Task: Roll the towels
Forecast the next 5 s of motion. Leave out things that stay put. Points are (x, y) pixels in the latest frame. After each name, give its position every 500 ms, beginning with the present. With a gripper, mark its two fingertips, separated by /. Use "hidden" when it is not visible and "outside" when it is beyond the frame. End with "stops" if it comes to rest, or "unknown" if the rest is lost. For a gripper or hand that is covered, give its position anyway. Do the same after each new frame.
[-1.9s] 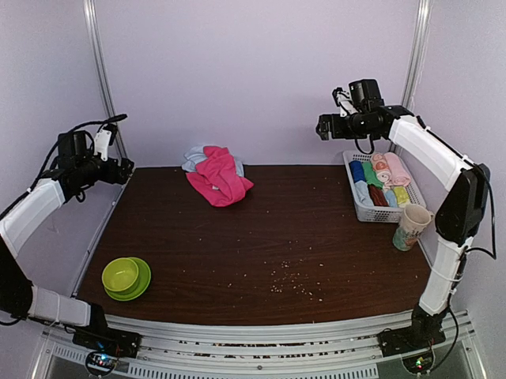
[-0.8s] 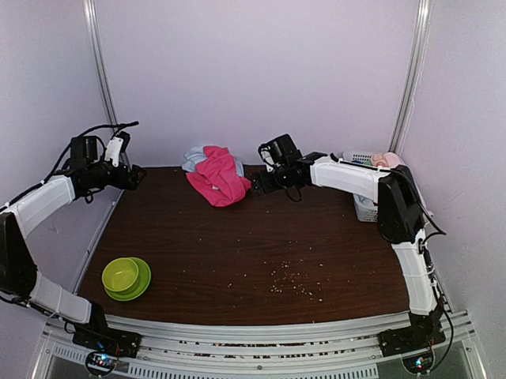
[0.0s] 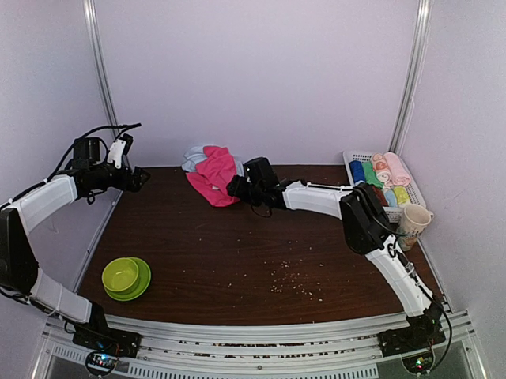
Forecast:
bright pink towel: (219, 178) (219, 178) (219, 178) (219, 178) (219, 178) (219, 179) (219, 180) (217, 185) (220, 187) (227, 195) (225, 202)
light blue towel: (211, 163) (211, 163) (211, 163) (211, 163) (211, 163) (211, 163) (211, 163) (212, 165) (214, 170) (217, 178) (220, 182)
robot's left gripper: (128, 169)/(150, 176) (128, 170)/(150, 175) (157, 164)/(177, 167) (198, 180)/(216, 189) (210, 186)/(224, 196) (222, 200)/(230, 208) (223, 207)/(224, 207) (220, 220)/(220, 220) (222, 209)/(222, 209) (226, 149)/(226, 149) (228, 154)/(228, 154)
robot's right gripper: (228, 187)/(244, 194) (229, 176)/(243, 185) (233, 180)/(250, 191) (252, 185)/(274, 196) (257, 182)/(282, 190) (269, 169)/(297, 176) (280, 198)/(308, 200) (282, 213)/(310, 213) (283, 220)/(311, 217) (258, 186)/(286, 173) (230, 218)/(252, 199)

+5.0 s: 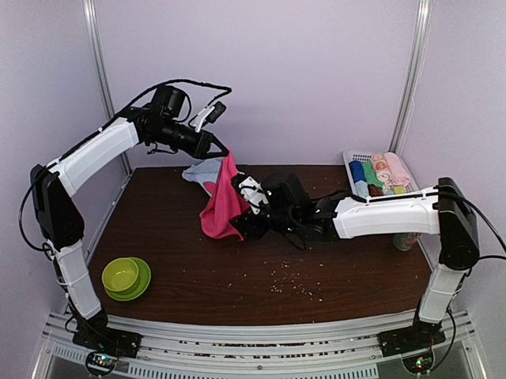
bright pink towel: (225, 202) (225, 202) (224, 201) (224, 201) (223, 200) (231, 210) (254, 222) (274, 220) (283, 217) stops
robot's left gripper: (228, 154)/(228, 154) (227, 154)/(227, 154) (225, 151)/(225, 151) (224, 154)/(224, 154) (222, 151)/(222, 151) (221, 154)/(224, 156) (210, 177)/(221, 197) (221, 211)/(224, 238) (236, 223)/(236, 247) (243, 231)/(242, 248) (245, 241)/(245, 243)
robot's right gripper: (230, 221)/(252, 203) (229, 238)/(249, 224) (233, 232)/(254, 222) (233, 224)/(249, 219) (231, 232)/(242, 227) (246, 231)/(246, 231) (308, 197)/(308, 197) (334, 171)/(334, 171) (354, 167)/(354, 167) (357, 173)/(357, 173) (357, 176)/(358, 176)

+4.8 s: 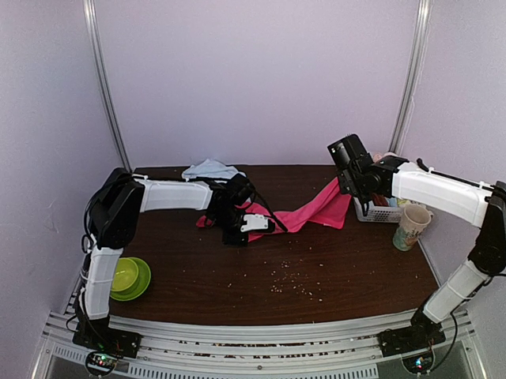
bright pink towel: (285, 218) (281, 215) (268, 224) (252, 242) (250, 243) (252, 234) (250, 223) (248, 211) (246, 224) (256, 237) (256, 225)
robot's left gripper: (245, 239)/(245, 245) (240, 232)/(240, 233) (189, 176)/(189, 177) (141, 184)/(141, 184) (175, 203)/(175, 203) (176, 196)/(177, 197) (167, 189)/(167, 189) (145, 180)/(145, 180) (124, 182)/(124, 182) (163, 189)/(163, 189) (170, 190)/(171, 190)
robot's right gripper: (358, 175)/(358, 175) (357, 175)/(357, 175) (378, 160)/(378, 160) (377, 168)/(377, 168) (327, 183)/(328, 183) (338, 183)/(338, 183) (345, 184)/(345, 184) (363, 181)/(363, 181) (384, 182)/(384, 182) (361, 188)/(361, 188) (348, 189)/(348, 189)

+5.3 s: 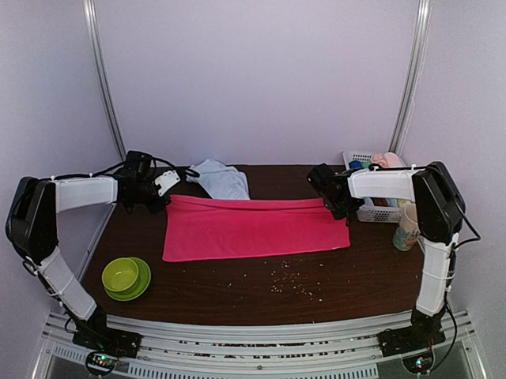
bright pink towel: (256, 227) (256, 235) stops
robot's left gripper: (168, 198)/(168, 198) (168, 220)/(168, 220) (167, 229)/(167, 230) (166, 235)/(166, 236) (165, 239)/(165, 240) (164, 241)/(164, 241) (163, 239)/(163, 239) (162, 223)/(162, 224) (162, 224)/(163, 224) (162, 225)/(162, 225) (163, 240)/(164, 240)
robot's right gripper: (353, 204)/(353, 204) (355, 213)/(355, 213) (352, 219)/(352, 218) (351, 225)/(351, 224) (351, 230)/(351, 230) (354, 236)/(354, 236) (355, 236)/(356, 236) (353, 226)/(353, 226) (346, 227)/(346, 227) (348, 231)/(348, 231) (345, 240)/(345, 240)

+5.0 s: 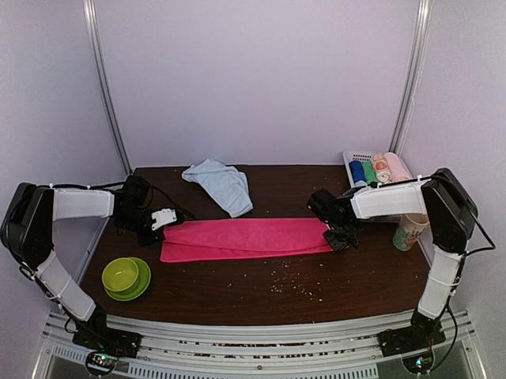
robot's left gripper: (163, 239)/(163, 239) (165, 244)/(165, 244) (164, 246)/(164, 246) (164, 251)/(164, 251) (164, 253)/(164, 257) (159, 224)/(159, 250) (164, 212)/(170, 232) (155, 214)/(165, 232) (152, 242)/(158, 266) (152, 248)/(156, 276) (139, 247)/(143, 275)
robot's right gripper: (345, 240)/(345, 239) (348, 242)/(348, 242) (353, 239)/(353, 238) (355, 240)/(355, 240) (353, 244)/(355, 242) (345, 246)/(367, 228) (328, 225)/(354, 211) (327, 220)/(352, 212) stops

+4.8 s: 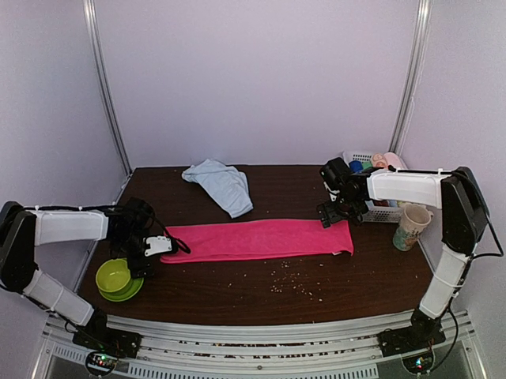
bright pink towel: (257, 240) (257, 240) (257, 240) (257, 240) (257, 240) (257, 240) (257, 240) (256, 240) (254, 240) (249, 239) (242, 237)
lime green bowl: (114, 276) (103, 278) stops
green plate: (121, 280) (110, 282) stops
robot's left gripper: (146, 247)/(150, 276) (131, 248)/(136, 275) (153, 205)/(164, 224) (162, 218)/(170, 228) (165, 226)/(169, 231) (165, 227)/(168, 231) (162, 229)/(166, 232) (162, 230)/(167, 233) (164, 232)/(164, 232) (156, 224)/(156, 224) (143, 216)/(150, 221)
robot's right gripper: (324, 220)/(351, 210) (324, 219)/(352, 209) (323, 218)/(351, 209) (324, 217)/(352, 207) (323, 218)/(351, 207) (324, 215)/(352, 204) (322, 215)/(351, 204) (323, 216)/(351, 204) (323, 216)/(352, 204) (317, 217)/(345, 203) (307, 230)/(331, 211)

